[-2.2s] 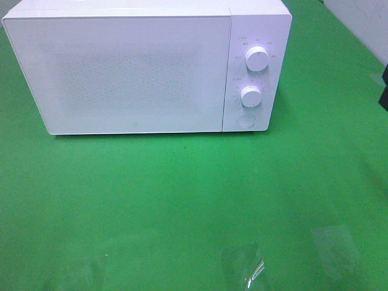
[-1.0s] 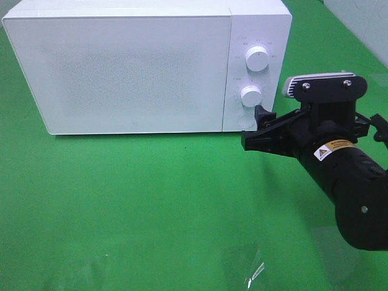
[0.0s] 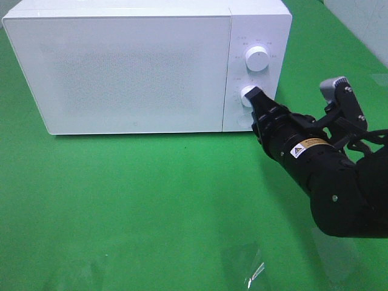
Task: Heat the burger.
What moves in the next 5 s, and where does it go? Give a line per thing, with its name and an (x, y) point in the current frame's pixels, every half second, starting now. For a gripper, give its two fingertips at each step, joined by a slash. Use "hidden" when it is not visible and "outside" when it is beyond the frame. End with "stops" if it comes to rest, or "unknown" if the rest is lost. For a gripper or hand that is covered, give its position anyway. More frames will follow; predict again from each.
white microwave door: (124, 75) (124, 75) (124, 75) (124, 75) (124, 75) (124, 75) (117, 87) (109, 103) (90, 121) (75, 130) (74, 131)
right gripper: (253, 116)/(255, 113) (256, 120)/(257, 116) (246, 130)/(247, 127) (243, 127)/(243, 124) (244, 122)/(244, 119) (244, 121)/(245, 118) (245, 121)/(245, 118) (245, 121)/(245, 118) (245, 121)/(246, 118) (245, 121)/(246, 118) (234, 124)/(235, 121)

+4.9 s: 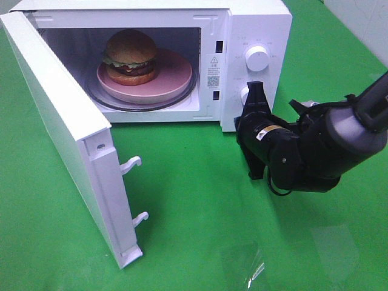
right gripper: (236, 122)/(237, 119) (225, 129)/(226, 126) (233, 145)/(235, 142) (266, 147)/(269, 144) (257, 142)/(263, 126) (259, 156)/(262, 107) (233, 147)/(236, 92) (197, 134)/(198, 83) (176, 128)/(178, 79) (160, 124)/(162, 76) (154, 117)/(157, 74)

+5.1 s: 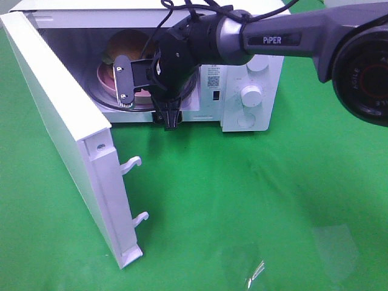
pink plate: (145, 76) (145, 76) (149, 79) (150, 82) (148, 86) (145, 91) (155, 103) (178, 113) (222, 115) (276, 113) (368, 125)
burger: (130, 57) (130, 57) (137, 60) (137, 62) (133, 65) (129, 69) (136, 81) (159, 89) (204, 85) (257, 76) (356, 91)
right gripper: (154, 115)/(156, 74) (156, 108)/(158, 82) (157, 102)/(157, 96) (158, 105)/(158, 99) (163, 109)/(161, 103) (168, 114)/(166, 108) (186, 124)/(184, 118) (216, 132)/(215, 125) (270, 133)/(268, 126) (335, 132)/(333, 123) (387, 142)/(387, 134)

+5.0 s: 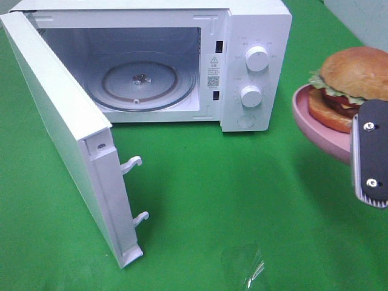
pink plate: (368, 125) (387, 130) hidden hidden hidden hidden (387, 215) stops
right gripper: (387, 142)/(387, 134) outside outside outside outside outside (350, 204)/(361, 200) outside outside outside outside

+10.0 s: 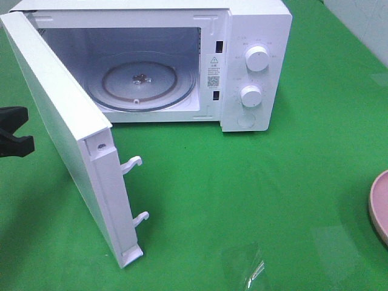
white microwave door: (74, 131) (95, 118) (108, 99) (122, 79) (124, 76) stops
left gripper: (25, 112)/(27, 115) (60, 106)/(62, 110) (91, 90)/(93, 93) (122, 74)/(123, 77) (152, 71)/(154, 74) (178, 70)/(180, 73) (195, 77)/(198, 80) (206, 98)/(210, 101) (180, 112)/(185, 115) (122, 129)/(127, 133) outside

